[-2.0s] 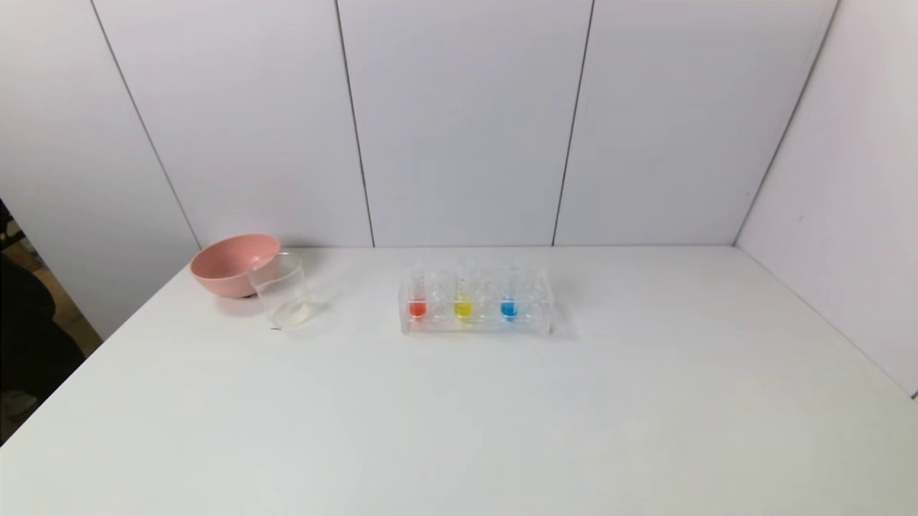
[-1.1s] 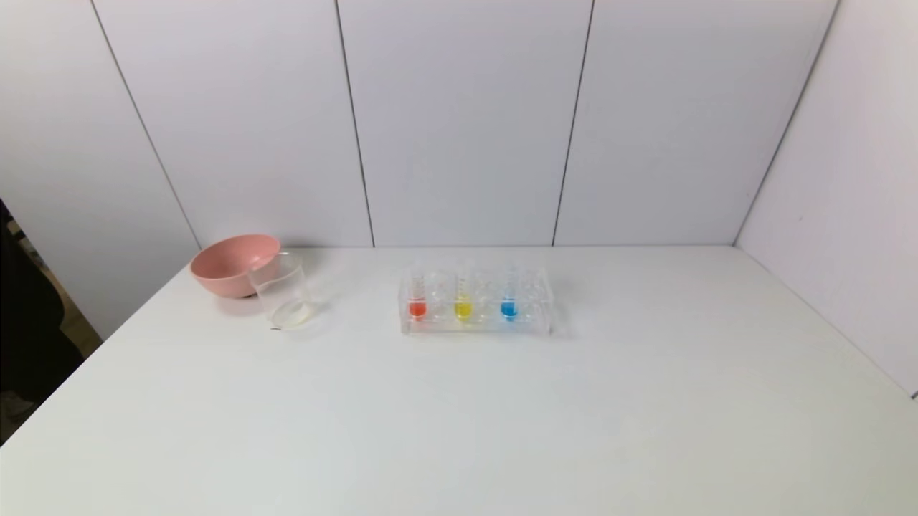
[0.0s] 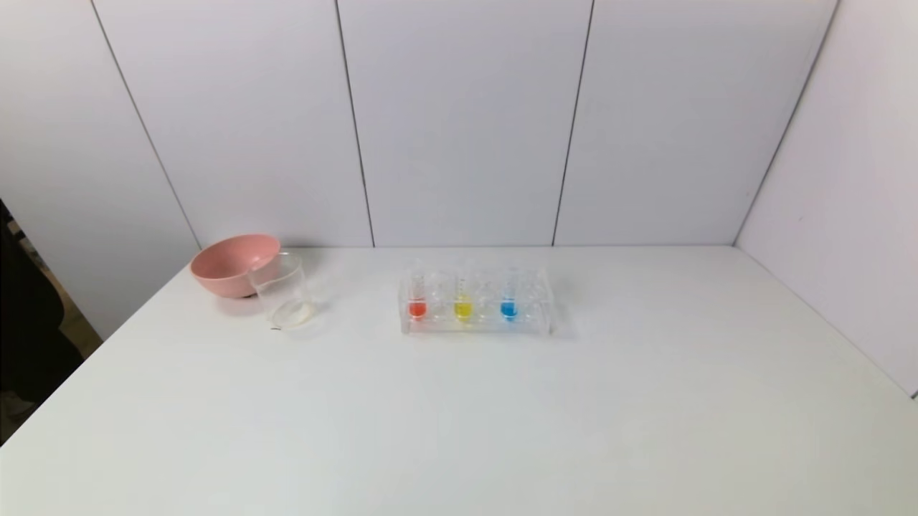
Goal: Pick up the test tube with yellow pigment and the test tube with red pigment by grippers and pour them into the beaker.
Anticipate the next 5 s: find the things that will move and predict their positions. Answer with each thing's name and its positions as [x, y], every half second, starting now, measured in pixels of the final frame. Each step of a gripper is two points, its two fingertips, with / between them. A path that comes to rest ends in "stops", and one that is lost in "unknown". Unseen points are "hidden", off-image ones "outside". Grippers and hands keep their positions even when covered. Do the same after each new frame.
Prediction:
robot's left gripper: outside outside [95, 230]/[164, 247] [234, 202]/[271, 225] [318, 211]/[345, 242] [365, 231]/[377, 275] [392, 244]/[404, 283] [407, 246]/[418, 283] [414, 251]/[426, 286] [423, 260]/[435, 294] [423, 259]/[435, 292]

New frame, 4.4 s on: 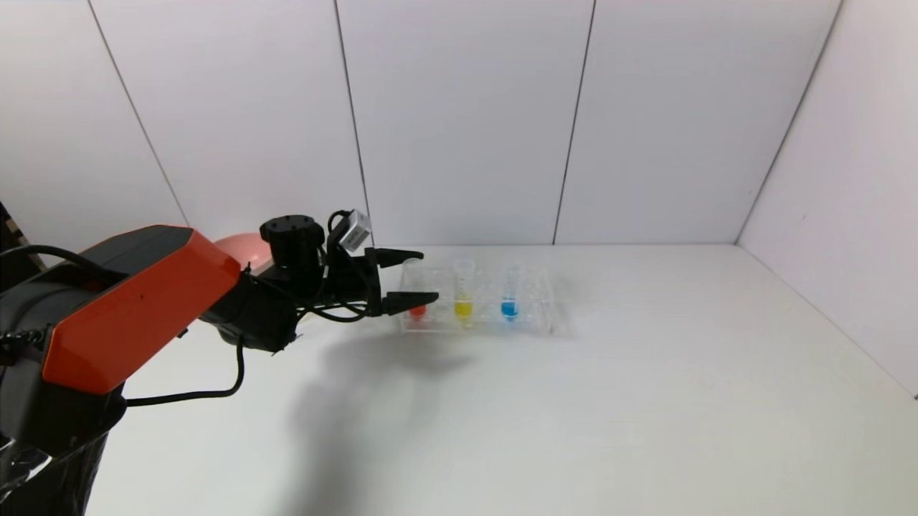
test tube with red pigment: [416, 294] [416, 294] [416, 294] [416, 294] [416, 294] [415, 280] [410, 259] [381, 220] [307, 186] [235, 177] [194, 184]
robot's left gripper: [421, 258]/[434, 293] [423, 260]/[436, 293] [429, 266]/[436, 285] [434, 273]/[437, 282] [434, 273]/[437, 281] [433, 259]/[436, 266] [431, 235]/[434, 243] [406, 193]/[410, 199] [319, 155]/[327, 156] [237, 147]/[247, 147] [196, 154]/[209, 153]

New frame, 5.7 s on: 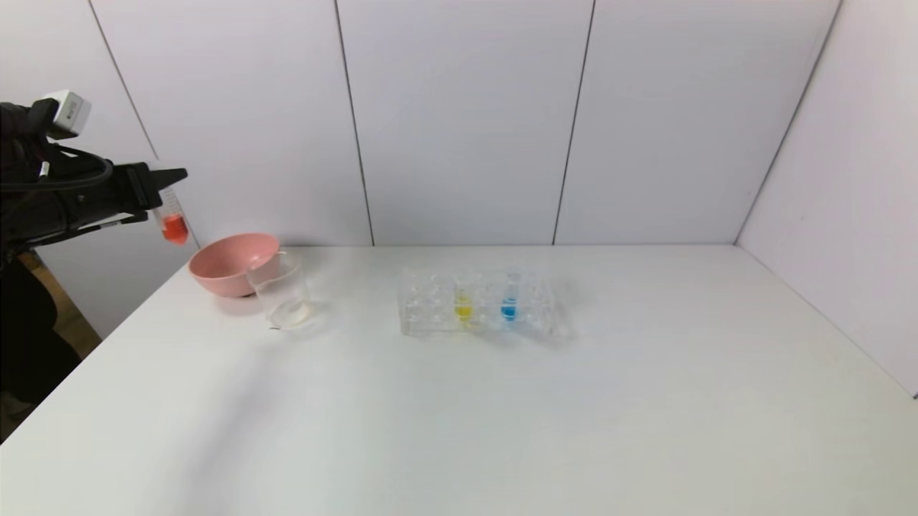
test tube with red pigment: [165, 204] [157, 206] [166, 222] [178, 235] [184, 231] [191, 236] [198, 241] [195, 243] [192, 245] [194, 243] [200, 236]
robot's left gripper: [165, 175]/[179, 173] [152, 177]/[169, 176] [166, 197]/[183, 197] [177, 209]/[195, 209] [186, 205]/[203, 205] [199, 211]/[215, 211] [201, 217]/[217, 216] [211, 225]/[227, 226] [211, 225]/[226, 227] [204, 215]/[219, 219] [212, 210]/[225, 214]

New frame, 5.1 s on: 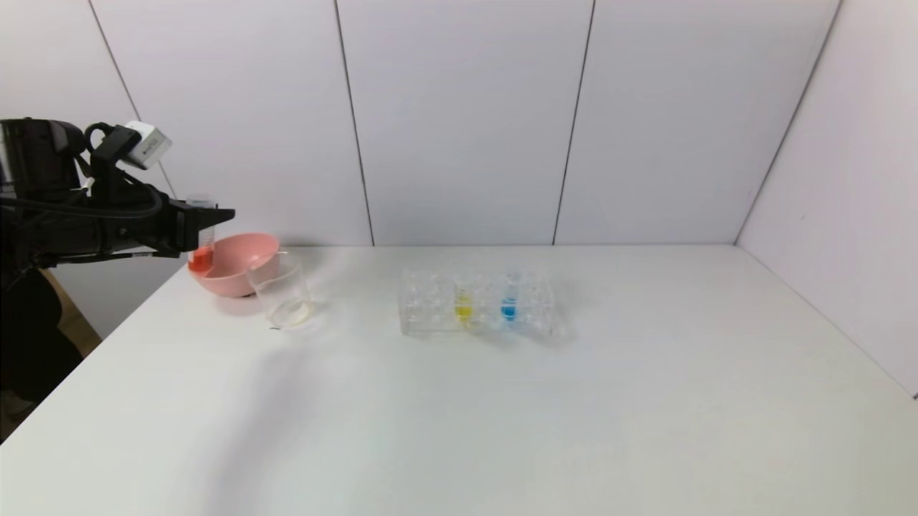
test tube with red pigment: [201, 235] [193, 231] [188, 235] [189, 231] [194, 225] [201, 226] [207, 227] [212, 227] [215, 226] stops
robot's left gripper: [213, 209]/[226, 213] [211, 205]/[222, 211] [211, 214]/[219, 223] [212, 212]/[218, 223] [219, 208]/[223, 222] [224, 208]/[227, 222] [235, 211]/[237, 225] [239, 216]/[241, 230] [244, 217]/[244, 231] [250, 214]/[249, 229] [254, 212]/[252, 227]

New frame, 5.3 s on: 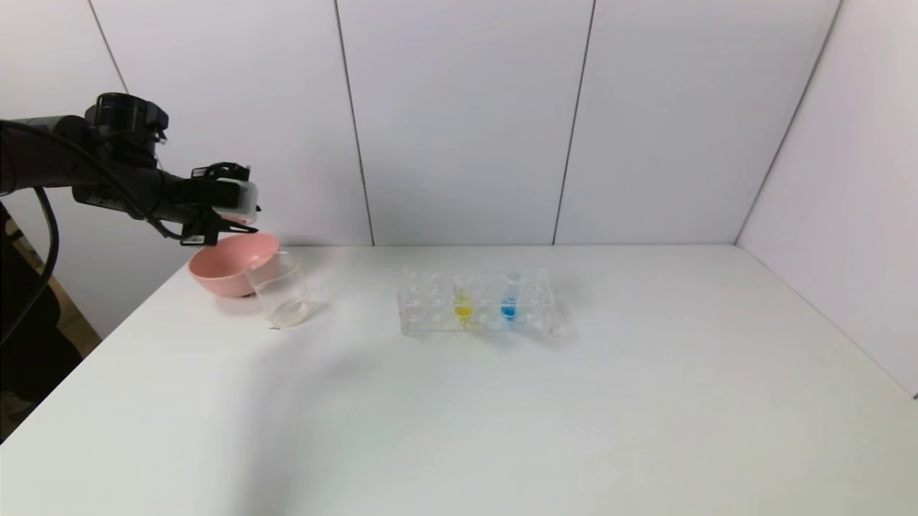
test tube with red pigment: [221, 219] [217, 225] [214, 230] [211, 233] [209, 235] [207, 236] [207, 238] [207, 240] [207, 241] [212, 243] [215, 244]
robot's left gripper: [254, 212]/[252, 227] [252, 221]/[251, 236] [248, 228]/[247, 242] [246, 233]/[244, 248] [236, 235]/[234, 250] [243, 238]/[241, 253] [235, 242]/[233, 256] [242, 244]/[240, 259] [239, 246]/[237, 261] [245, 248]/[244, 262] [248, 249]/[247, 263]

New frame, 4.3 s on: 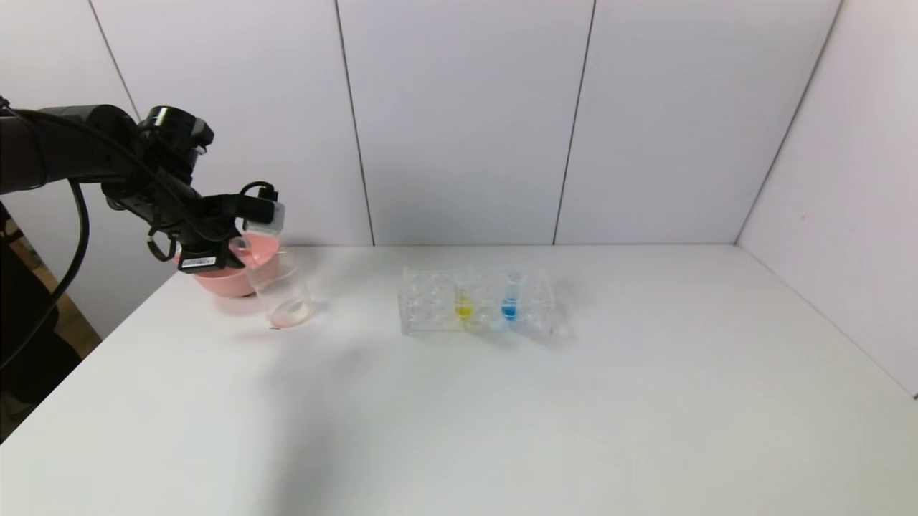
test tube with red pigment: [211, 242] [215, 244] [216, 244] [216, 244] [215, 244] [214, 246] [214, 248] [214, 248] [205, 242] [192, 222] [188, 162]
robot's left gripper: [242, 248]/[241, 262] [247, 249]/[246, 263] [249, 249]/[248, 263] [249, 249]/[248, 263] [246, 249]/[245, 263] [241, 250]/[239, 264] [240, 249]/[239, 264] [240, 249]/[238, 264] [238, 244]/[238, 258] [223, 201]/[234, 212] [199, 121]/[216, 125]

